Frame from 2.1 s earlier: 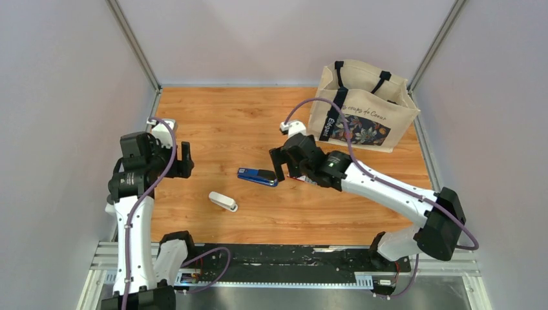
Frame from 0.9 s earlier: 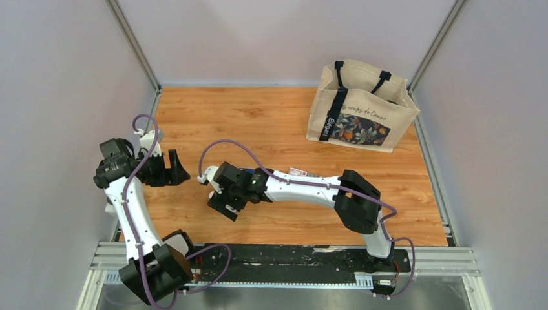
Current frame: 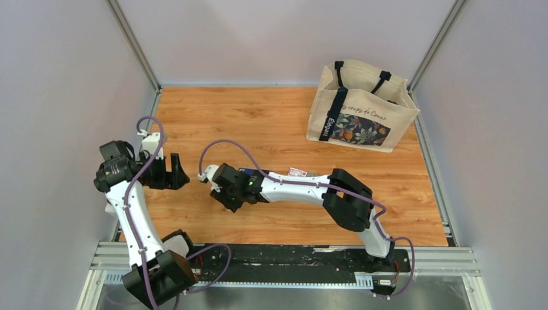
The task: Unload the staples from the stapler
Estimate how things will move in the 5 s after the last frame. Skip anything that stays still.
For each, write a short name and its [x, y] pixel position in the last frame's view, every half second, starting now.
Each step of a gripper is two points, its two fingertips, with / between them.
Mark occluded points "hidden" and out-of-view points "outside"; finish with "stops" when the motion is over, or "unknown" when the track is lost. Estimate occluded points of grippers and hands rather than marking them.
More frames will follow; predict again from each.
white stapler: hidden [229, 185] [222, 168] [223, 176] [226, 194] [226, 194] [226, 194] [226, 194] [226, 194] [227, 195] [233, 197]
robot's left gripper: [169, 177]/[189, 179] [177, 177]/[191, 181] [189, 172]/[201, 181] [204, 167]/[212, 179] [198, 170]/[207, 181] [184, 161]/[195, 170] [201, 184]/[209, 197] [210, 195]/[216, 208] [215, 195]/[221, 206] [217, 199]/[221, 206] [219, 200]/[219, 200]
robot's right gripper: [228, 204]/[232, 198] [227, 188]/[232, 183] [221, 164]/[227, 161] [221, 157]/[221, 157] [243, 186]/[246, 185] [221, 200]/[239, 194] [238, 213]/[254, 207] [254, 209]/[270, 204] [261, 211]/[275, 207] stops

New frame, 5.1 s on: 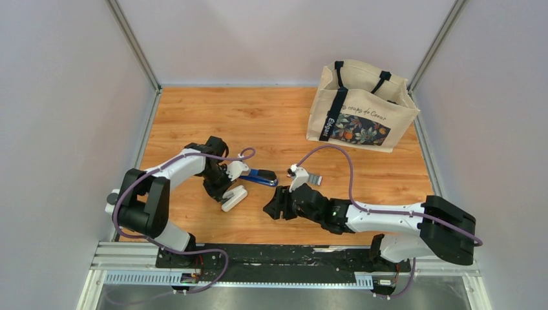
white stapler: [234, 198] [230, 186] [226, 169] [225, 170] [226, 169] [228, 171] [233, 182] [234, 186] [231, 179] [233, 179] [225, 181]
robot's left gripper: [219, 200]/[219, 200] [219, 182]/[219, 182] [214, 179]/[214, 179] [211, 183]/[211, 183] [215, 181]/[215, 181] [215, 181]/[215, 181] [211, 183]/[211, 183] [211, 181]/[211, 181] [219, 187]/[221, 195] [212, 166]/[223, 179] [188, 154]/[206, 160]
robot's right gripper: [264, 208]/[276, 206] [258, 206]/[271, 204] [228, 188]/[240, 183] [216, 186]/[229, 180] [219, 186]/[227, 184] [221, 188]/[225, 186] [229, 204]/[233, 202] [236, 211]/[240, 207] [224, 195]/[229, 192] [239, 194]/[244, 190] [227, 195]/[232, 191]

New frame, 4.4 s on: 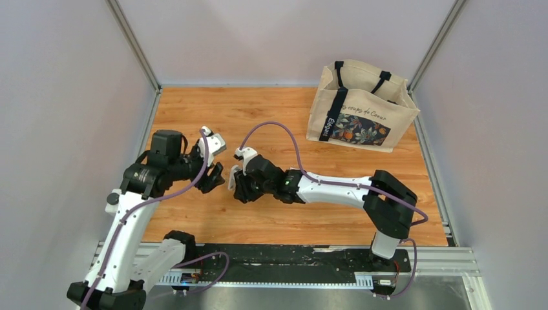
white stapler: [235, 179] [226, 181] [218, 182] stops
blue stapler: hidden hidden hidden hidden hidden [257, 176] [256, 177] [254, 177] [253, 178] [250, 174] [247, 164]
robot's left gripper: [215, 166]/[224, 180] [188, 151]/[206, 158] [184, 162]/[204, 167] [175, 146]/[195, 146] [179, 141]/[197, 141] [180, 141]/[198, 142] [183, 148]/[201, 149] [186, 154]/[201, 156] [197, 163]/[209, 166] [205, 166]/[219, 172] [220, 172]/[231, 178]
robot's right gripper: [236, 194]/[242, 191] [228, 194]/[234, 190] [220, 200]/[225, 196] [220, 200]/[225, 195] [213, 201]/[228, 190] [232, 180]/[247, 168] [262, 182]/[275, 167] [263, 182]/[270, 173] [257, 184]/[262, 179] [255, 181]/[260, 177] [252, 165]/[258, 163]

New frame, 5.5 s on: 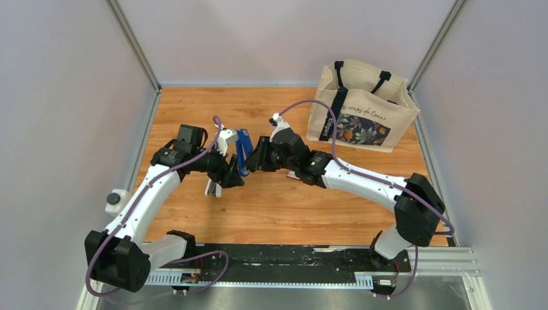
blue stapler: [244, 152] [241, 151] [241, 151] [248, 152] [260, 160] [268, 171] [273, 180] [269, 169] [262, 154] [255, 142] [256, 158]
robot's left gripper: [234, 173]/[244, 183] [236, 171]/[243, 177] [236, 173]/[241, 179] [235, 172]/[235, 172] [238, 170]/[238, 170] [237, 166]/[237, 166] [241, 167]/[241, 167] [242, 170]/[242, 171] [239, 178]/[242, 184] [230, 178]/[233, 184] [230, 178]/[232, 185]
robot's right gripper: [246, 162]/[252, 162] [242, 166]/[247, 167] [241, 166]/[247, 166] [245, 172]/[250, 172] [263, 187]/[268, 186] [270, 198]/[275, 196] [278, 207]/[283, 205] [272, 194]/[278, 192] [267, 162]/[273, 161] [258, 156]/[264, 155] [261, 165]/[267, 163]

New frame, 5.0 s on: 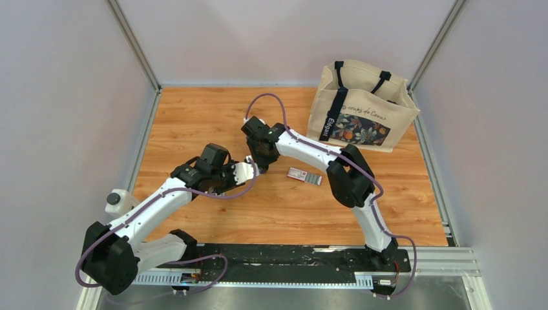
robot's left gripper: [230, 178]/[232, 185] [229, 177]/[231, 188] [238, 173]/[239, 182] [240, 179]/[238, 189] [242, 176]/[240, 186] [242, 174]/[240, 183] [242, 175]/[240, 184] [241, 174]/[240, 182] [241, 178]/[241, 178] [249, 175]/[249, 175] [251, 181]/[251, 182]
robot's right gripper: [261, 165]/[267, 163] [256, 165]/[267, 160] [274, 147]/[290, 143] [294, 162]/[308, 159] [297, 159]/[310, 155] [300, 159]/[311, 156] [302, 157]/[313, 154] [303, 158]/[313, 156] [305, 158]/[315, 157] [302, 165]/[312, 166] [300, 164]/[310, 166]

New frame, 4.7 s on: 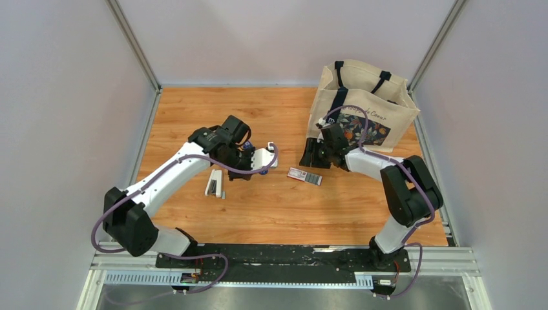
small staple box: [305, 176] [305, 176] [306, 191] stops
silver staple strip: hidden hidden [256, 189] [265, 179] [275, 169] [281, 163] [281, 163] [281, 163] [289, 160] hidden hidden
robot's left gripper: [250, 178]/[250, 178] [253, 183]/[253, 184] [261, 186]/[261, 186] [282, 165]/[282, 165] [282, 154]/[282, 154] [282, 155]/[282, 155] [282, 155]/[282, 155] [282, 154]/[281, 156] [272, 134]/[278, 145] [244, 166]/[253, 181] [269, 174]/[278, 189]
robot's right gripper: [301, 163]/[311, 164] [296, 168]/[306, 170] [292, 180]/[301, 181] [291, 162]/[299, 156] [288, 169]/[293, 162] [278, 162]/[282, 155] [278, 162]/[280, 158] [279, 162]/[279, 161] [288, 164]/[289, 163] [306, 178]/[308, 177] [330, 160]/[333, 159]

